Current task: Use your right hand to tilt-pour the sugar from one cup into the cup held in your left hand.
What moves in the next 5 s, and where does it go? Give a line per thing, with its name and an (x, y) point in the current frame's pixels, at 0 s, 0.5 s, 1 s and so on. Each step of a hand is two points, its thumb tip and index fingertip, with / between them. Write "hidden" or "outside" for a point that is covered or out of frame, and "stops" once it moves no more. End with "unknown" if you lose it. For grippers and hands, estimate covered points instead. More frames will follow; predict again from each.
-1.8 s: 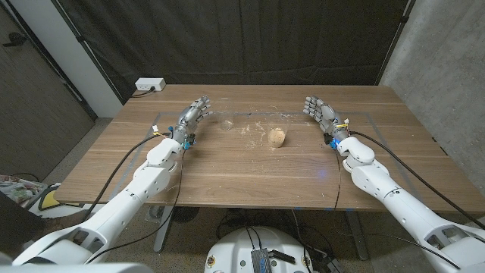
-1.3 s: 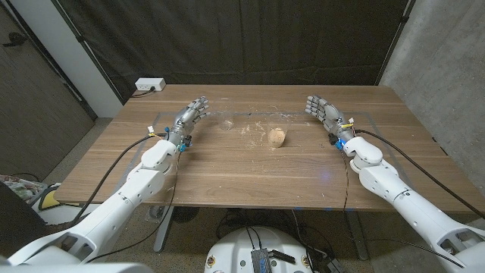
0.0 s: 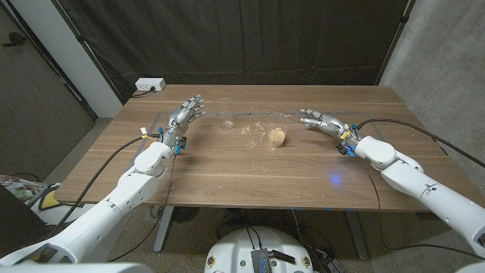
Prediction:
left robot hand: (205, 113)/(199, 96) (207, 113)/(202, 95) (211, 111)/(207, 93) (214, 110)/(210, 92) (213, 110)/(209, 92) (210, 111)/(207, 94) (205, 114)/(202, 96) (204, 115)/(199, 97) (202, 115)/(197, 98) (199, 115)/(195, 98) (197, 113)/(193, 97)
right robot hand: (301, 120)/(301, 110) (299, 131)/(300, 111) (302, 138)/(302, 115) (300, 141)/(299, 119) (294, 142)/(292, 120) (289, 141)/(288, 119) (281, 138)/(282, 116) (277, 139)/(279, 118) (273, 140)/(275, 118) (269, 137)/(273, 116) (266, 133)/(273, 115)

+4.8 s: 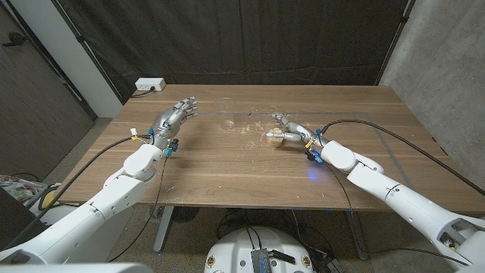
clear plastic cup with sugar: (276, 130) (274, 130) (275, 128) (276, 128) (278, 126) (280, 119) (286, 110) (295, 101) (301, 95) (304, 92) (305, 90)
left robot hand: (197, 114)/(193, 97) (197, 113)/(193, 96) (199, 113)/(195, 96) (199, 113)/(197, 97) (200, 112)/(198, 97) (200, 114)/(198, 99) (201, 112)/(199, 100) (203, 109)/(202, 100) (203, 106)/(201, 100) (202, 111)/(196, 102) (203, 114)/(192, 101)
right robot hand: (267, 134)/(273, 115) (266, 132)/(273, 114) (268, 130)/(275, 114) (268, 129)/(275, 113) (270, 126)/(275, 111) (271, 118)/(277, 105) (278, 108)/(283, 97) (289, 96)/(293, 89) (296, 88)/(299, 82) (299, 84)/(302, 79) (299, 83)/(302, 78)

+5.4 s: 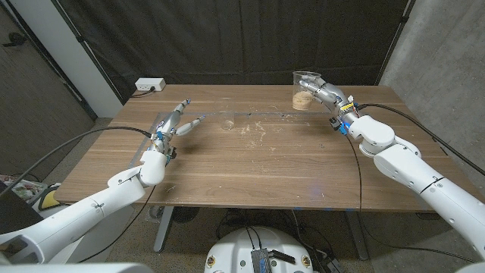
clear plastic cup with sugar: (305, 89) (305, 90) (306, 91) (307, 92) (309, 92) (310, 92) (311, 92) (314, 93) (318, 94) (322, 96) (324, 97)
clear plastic cup: (225, 114) (225, 114) (225, 114) (225, 114) (225, 114) (225, 113) (226, 113) (228, 113) (231, 112) (235, 112) (238, 113)
left robot hand: (205, 117)/(189, 100) (206, 120)/(188, 101) (211, 121)/(192, 102) (217, 120)/(199, 102) (223, 119)/(207, 102) (227, 117)/(212, 101) (231, 115)/(218, 100) (236, 114)/(226, 98) (241, 114)/(231, 100) (244, 114)/(234, 104) (246, 114)/(236, 104)
right robot hand: (299, 82)/(302, 77) (299, 82)/(302, 77) (300, 84)/(304, 79) (301, 85)/(305, 79) (303, 85)/(306, 79) (304, 85)/(308, 79) (305, 84)/(309, 78) (308, 85)/(311, 79) (312, 86)/(315, 81) (317, 88)/(319, 82) (319, 89)/(321, 83)

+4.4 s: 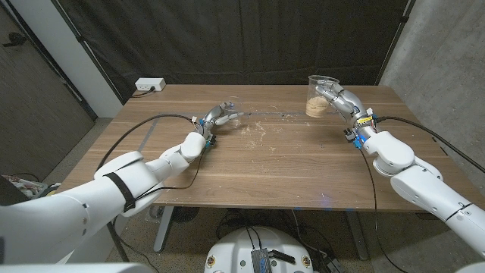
clear plastic cup: (235, 112) (237, 113) (239, 114) (238, 114) (235, 110) (233, 106) (230, 99) (231, 94) (234, 92) stops
left robot hand: (244, 114)/(233, 104) (246, 114)/(236, 104) (247, 114)/(237, 105) (246, 115)/(236, 105) (244, 113)/(233, 100) (242, 111)/(231, 96) (239, 104)/(227, 89) (240, 98)/(228, 84) (242, 93)/(231, 83) (244, 88)/(233, 82) (245, 88)/(234, 83)
right robot hand: (316, 88)/(318, 82) (318, 89)/(321, 83) (320, 90)/(322, 84) (320, 91)/(323, 85) (318, 92)/(321, 86) (317, 93)/(320, 87) (317, 91)/(320, 86) (318, 89)/(321, 84) (319, 86)/(322, 81) (321, 83)/(323, 79) (323, 81)/(325, 76)

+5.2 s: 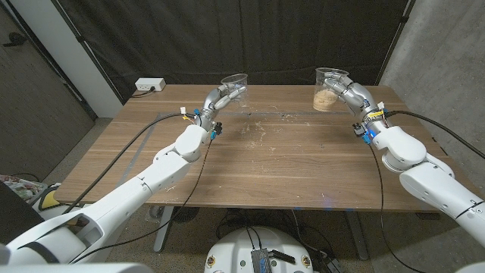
clear plastic cup with sugar: (329, 89) (333, 74) (329, 55) (316, 40) (299, 35) (289, 43) (279, 52) (274, 60) (268, 64) (266, 67) (266, 70)
clear plastic cup: (237, 91) (242, 94) (246, 97) (248, 99) (249, 102) (247, 102) (245, 103) (244, 102) (243, 99) stops
left robot hand: (246, 88)/(235, 84) (250, 90)/(239, 86) (253, 93)/(243, 89) (255, 96)/(246, 90) (258, 99)/(249, 91) (255, 102)/(246, 93) (253, 105)/(244, 94) (251, 105)/(243, 93) (251, 103)/(243, 90) stops
right robot hand: (324, 80)/(326, 74) (327, 66)/(329, 59) (322, 46)/(324, 39) (306, 31)/(309, 24) (287, 30)/(291, 21) (276, 40)/(281, 30) (266, 51)/(271, 39) (259, 61)/(265, 48) (253, 66)/(259, 52) (252, 70)/(257, 57) (252, 74)/(256, 61)

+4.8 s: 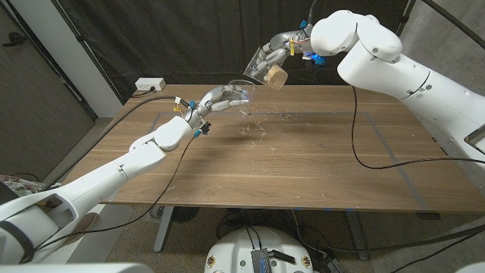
right robot hand: (252, 72)/(257, 59) (252, 77)/(256, 63) (251, 81)/(254, 65) (250, 83)/(252, 66) (249, 83)/(250, 66) (248, 83)/(248, 66) (249, 83)/(247, 65) stops

